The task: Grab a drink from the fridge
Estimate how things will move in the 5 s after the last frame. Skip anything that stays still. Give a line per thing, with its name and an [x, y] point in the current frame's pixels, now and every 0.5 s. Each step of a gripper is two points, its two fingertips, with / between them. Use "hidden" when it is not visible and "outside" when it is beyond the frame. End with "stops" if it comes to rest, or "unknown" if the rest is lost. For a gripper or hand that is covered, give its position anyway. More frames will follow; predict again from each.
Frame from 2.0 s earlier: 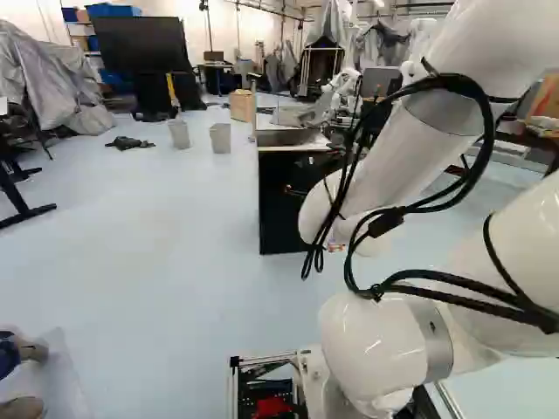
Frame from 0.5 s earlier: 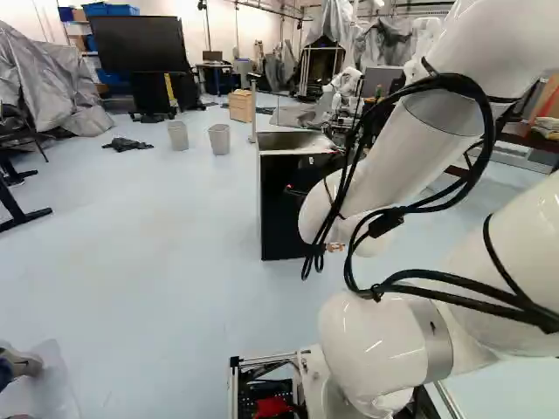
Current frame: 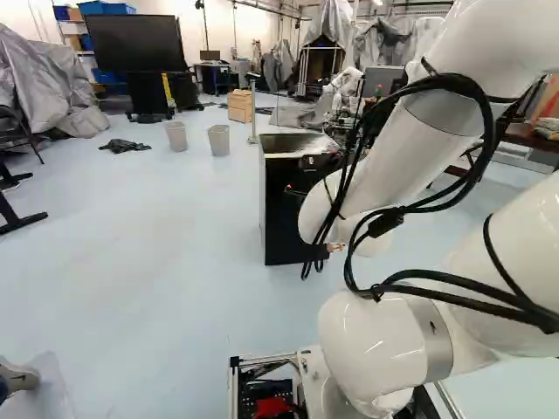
black mini fridge door: [304, 210] [311, 214] [320, 217] [328, 221] [334, 223] stops
robot's right gripper: [289, 188]/[327, 187] [289, 188]/[327, 187] [289, 188]/[327, 187] [289, 188]/[327, 187] [289, 188]/[327, 187] [289, 187]/[327, 186] [287, 182]/[324, 184] [287, 174]/[325, 180] [289, 172]/[325, 182] [290, 176]/[325, 187] [292, 179]/[325, 193]

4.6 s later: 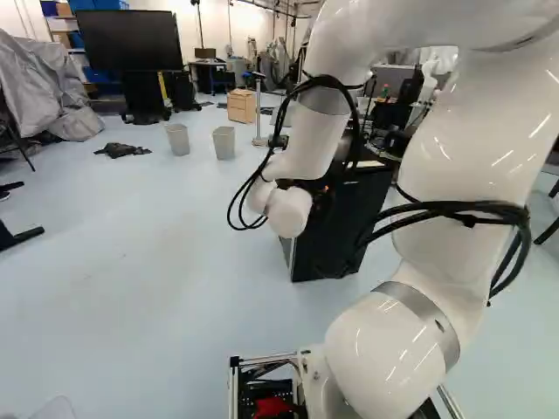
robot's right gripper: [290, 176]/[325, 188] [292, 180]/[325, 194] [289, 184]/[319, 199] [283, 184]/[311, 197] [285, 180]/[312, 195] [291, 179]/[317, 195] [296, 179]/[321, 195] [298, 178]/[324, 193] [300, 177]/[326, 192] stops

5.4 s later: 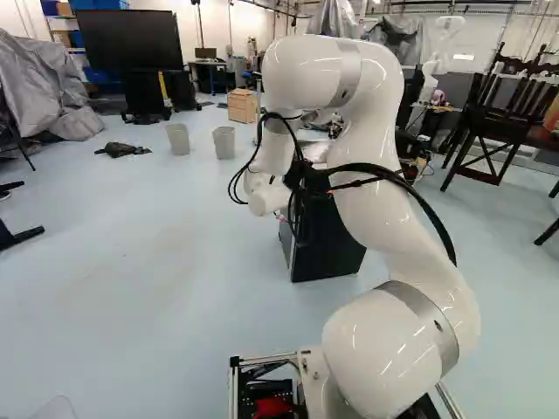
black mini fridge door: [335, 223] [339, 231] [345, 238] [349, 242] [351, 243] [355, 246] [362, 248] [372, 250] [382, 252] [392, 254] [402, 253]
robot's right gripper: [305, 176]/[330, 192] [310, 181]/[337, 197] [313, 189]/[343, 204] [321, 196]/[353, 211] [333, 200]/[367, 216] [346, 199]/[382, 217] [361, 202]/[398, 221] [376, 206]/[413, 228] [391, 211]/[428, 236] [407, 213]/[444, 240] [424, 215]/[459, 244]

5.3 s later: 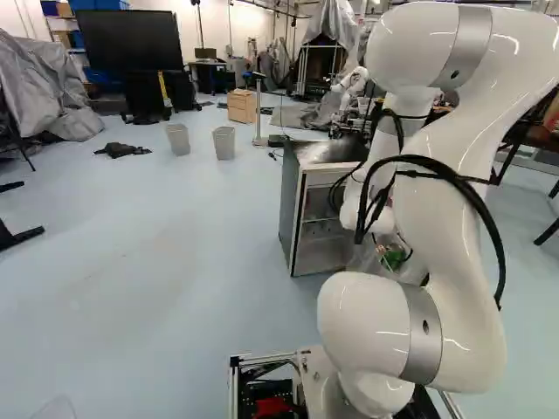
black mini fridge door: [408, 252] [415, 249] [419, 247] stops
robot's right gripper: [435, 215]/[468, 246] [451, 216]/[481, 248] [465, 215]/[493, 248] [473, 215]/[500, 249] [453, 209]/[488, 239] [425, 203]/[465, 227] [397, 200]/[438, 219] [370, 201]/[410, 214] [346, 205]/[383, 213] [330, 209]/[364, 214] [326, 211]/[357, 215]

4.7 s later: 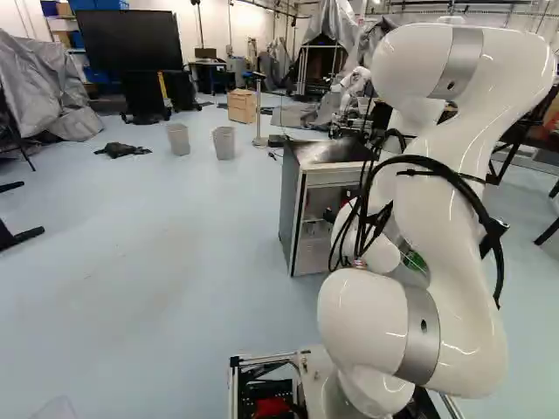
robot's right gripper: [329, 210]/[362, 215] [324, 211]/[355, 215] [322, 213]/[351, 217] [323, 215]/[351, 219] [324, 217]/[352, 222] [326, 216]/[353, 221] [329, 216]/[355, 222] [331, 216]/[357, 223] [332, 214]/[357, 222] [330, 212]/[355, 219] [329, 209]/[353, 216]

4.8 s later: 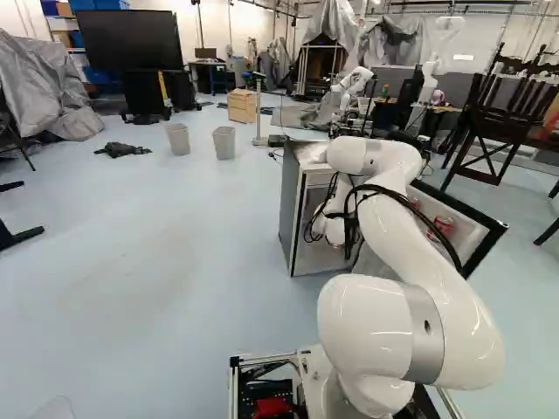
robot's right gripper: [330, 210]/[354, 218] [329, 207]/[353, 214] [331, 205]/[355, 212] [333, 205]/[356, 213] [333, 206]/[356, 214] [332, 203]/[354, 210] [331, 204]/[355, 209] stops

